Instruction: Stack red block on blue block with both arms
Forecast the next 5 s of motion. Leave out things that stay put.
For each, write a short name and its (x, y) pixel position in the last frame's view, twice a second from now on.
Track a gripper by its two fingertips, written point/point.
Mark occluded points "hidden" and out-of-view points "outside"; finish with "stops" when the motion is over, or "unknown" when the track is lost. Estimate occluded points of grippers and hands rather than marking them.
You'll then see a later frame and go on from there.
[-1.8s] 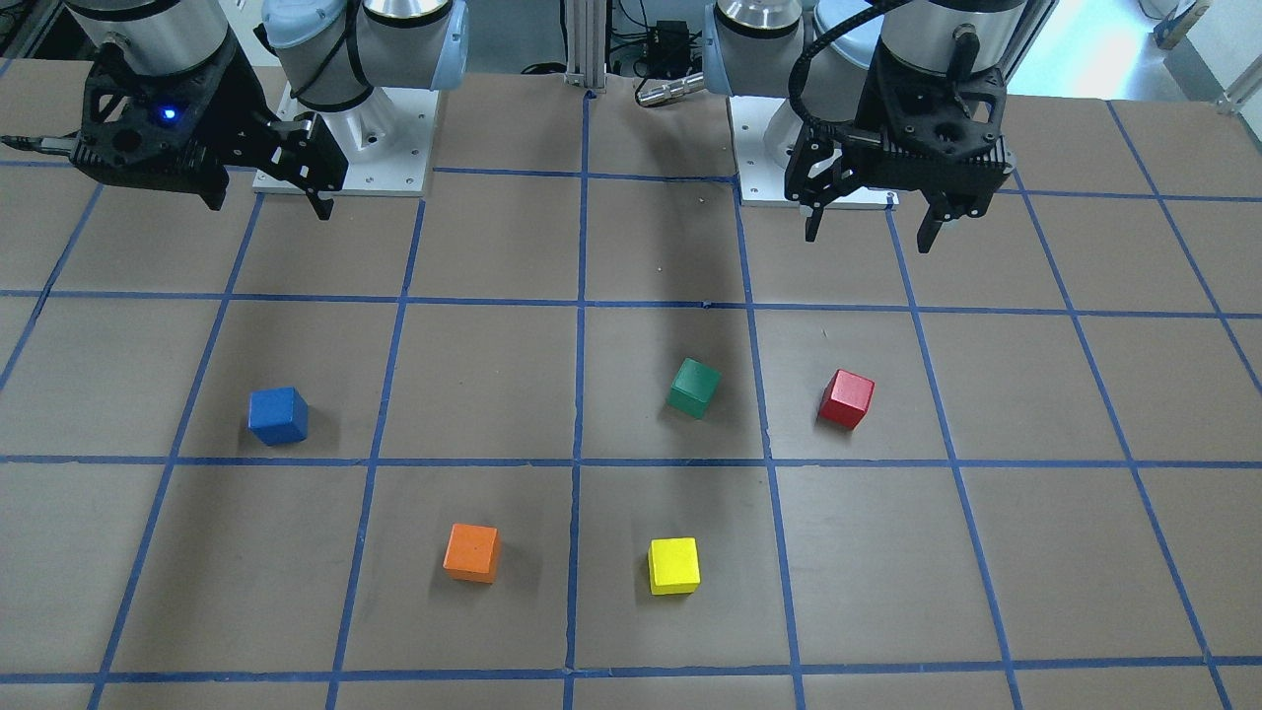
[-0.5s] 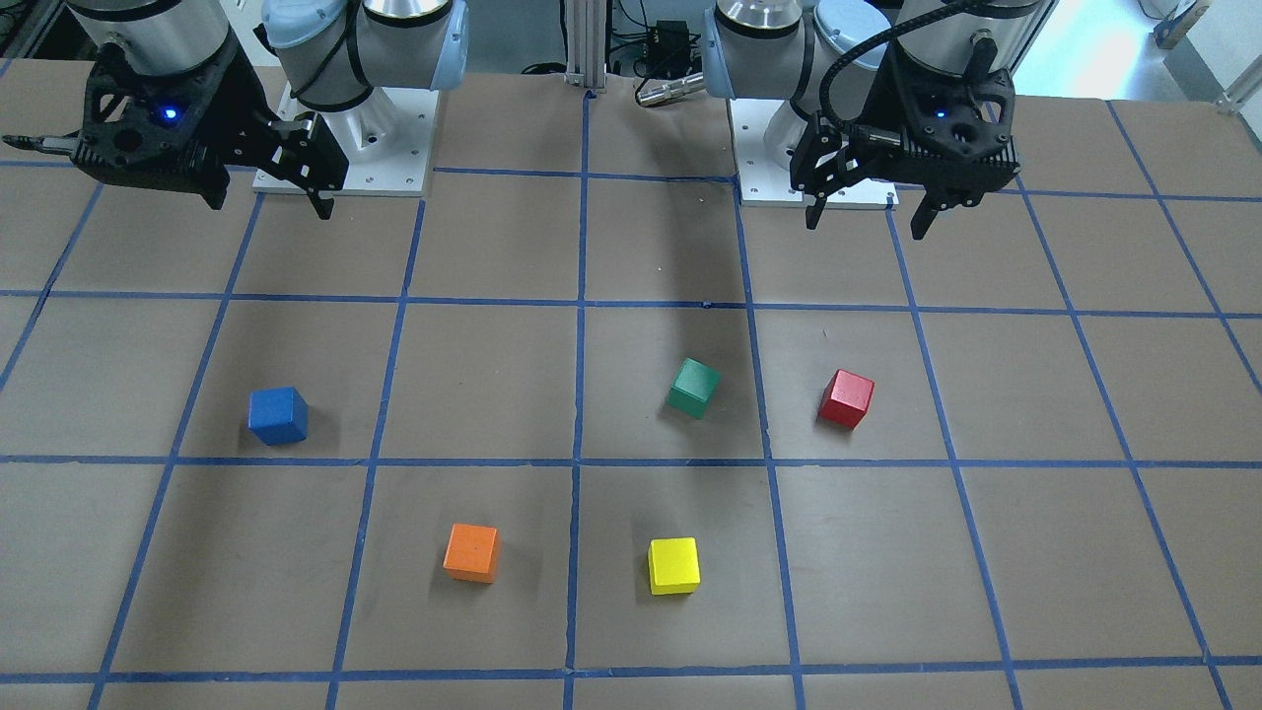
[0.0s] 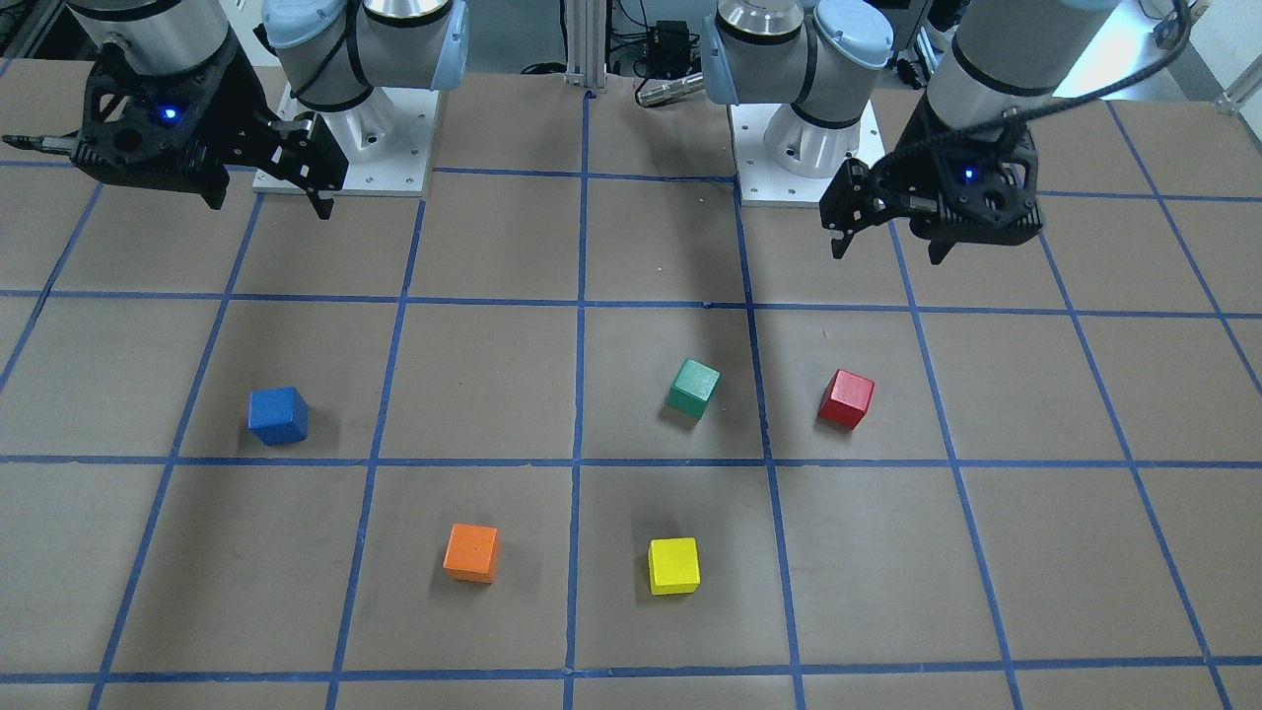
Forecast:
red block: (846, 398) (846, 398) (846, 400) (846, 403) (833, 408) (763, 419) (686, 430) (606, 444) (597, 452) (588, 461) (586, 463)
robot's left gripper: (927, 261)/(839, 256) (919, 340)/(844, 332) (901, 385)/(832, 368) (877, 400)/(818, 383) (868, 414)/(830, 404) (833, 426)/(789, 420) (700, 427)/(655, 424) (621, 445)/(578, 443) (611, 457)/(569, 455) (640, 461)/(576, 457) (746, 441)/(661, 434)
robot's right gripper: (325, 212)/(226, 203) (325, 212)/(226, 203) (324, 213)/(225, 203) (324, 213)/(225, 204) (324, 213)/(225, 204) (324, 213)/(225, 204) (324, 214)/(224, 205) (322, 218)/(223, 207) (322, 222)/(223, 211) (327, 232)/(230, 221) (335, 262)/(241, 252)

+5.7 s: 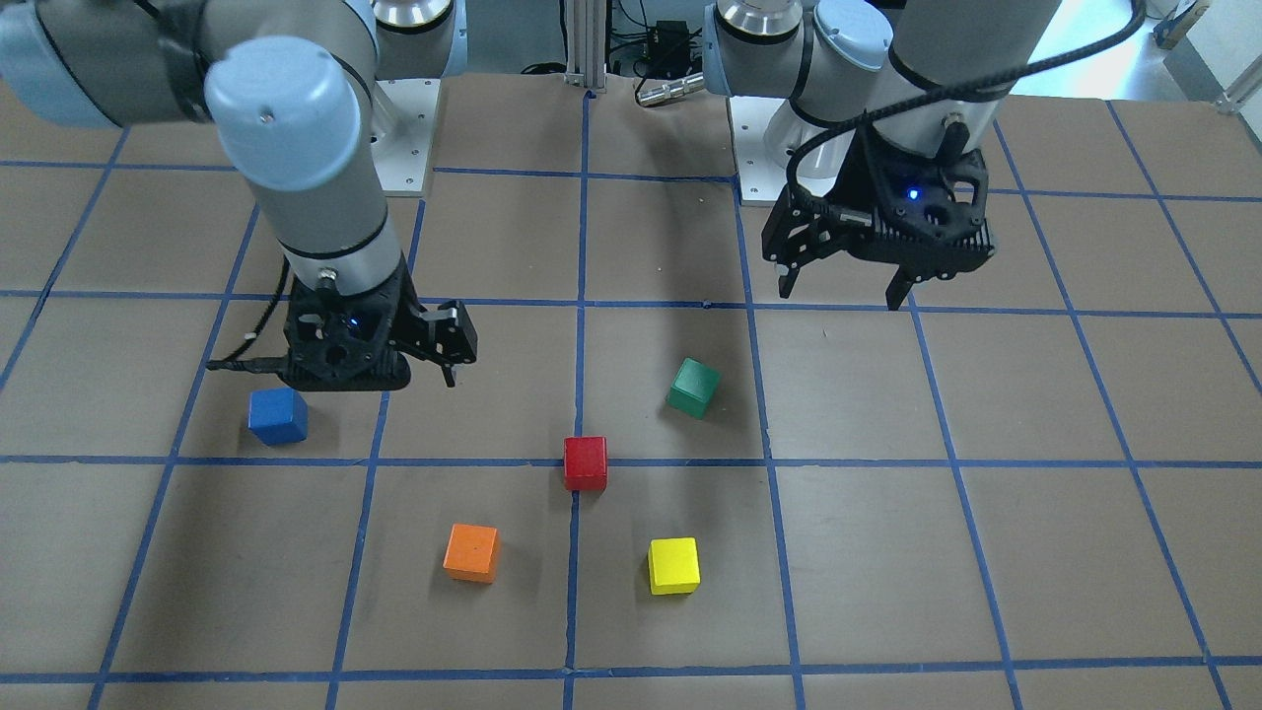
red block: (586, 463) (586, 463) (586, 463) (586, 463) (586, 463) (577, 452) (567, 439) (508, 414) (394, 376) (321, 366) (285, 376)
robot's left gripper: (885, 304)/(787, 294) (899, 291)/(800, 281) (916, 293)/(815, 285) stops
robot's right gripper: (449, 376)/(357, 378) (536, 422)/(453, 427) (582, 437)/(504, 446) (611, 453)/(536, 461) (625, 459)/(553, 467) (617, 459)/(559, 465) (605, 456)/(563, 461) (523, 427)/(474, 427) (412, 369)/(360, 362) (344, 365)/(292, 363) (312, 373)/(262, 377)

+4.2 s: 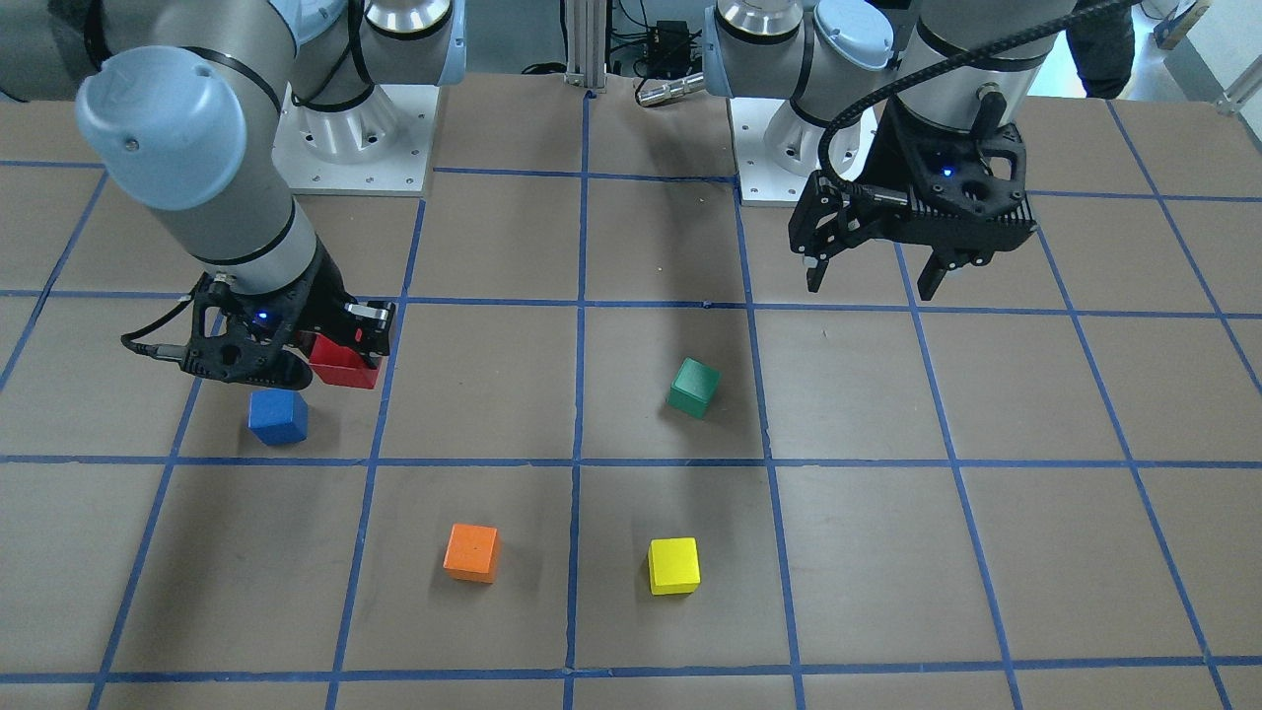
red block: (345, 359) (303, 371) (280, 379) (266, 387) stops
robot's right gripper: (376, 360)/(324, 353) (326, 374)/(275, 375) (289, 377)/(239, 383) (270, 386)/(222, 393) (279, 390)/(232, 397) (286, 386)/(241, 394) (287, 392)/(241, 399) (289, 392)/(232, 400) (286, 379)/(206, 390) (268, 313)/(183, 316) (313, 254)/(222, 252)

